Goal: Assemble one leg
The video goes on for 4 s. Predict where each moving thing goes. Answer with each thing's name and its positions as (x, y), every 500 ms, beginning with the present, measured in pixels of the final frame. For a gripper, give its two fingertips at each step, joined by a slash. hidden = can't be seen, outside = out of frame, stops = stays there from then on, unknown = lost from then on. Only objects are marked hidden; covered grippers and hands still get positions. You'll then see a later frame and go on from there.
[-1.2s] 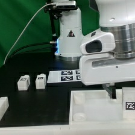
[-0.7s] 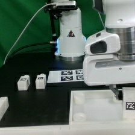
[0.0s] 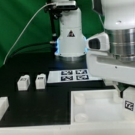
robot gripper: (122, 97)/(134, 101) (122, 96)/(134, 103) (121, 95)/(134, 105) (116, 98)/(134, 103) (112, 100)/(134, 101) (117, 99)/(134, 101) (123, 96)/(134, 103) (127, 95)/(134, 106) (126, 93)/(134, 110)

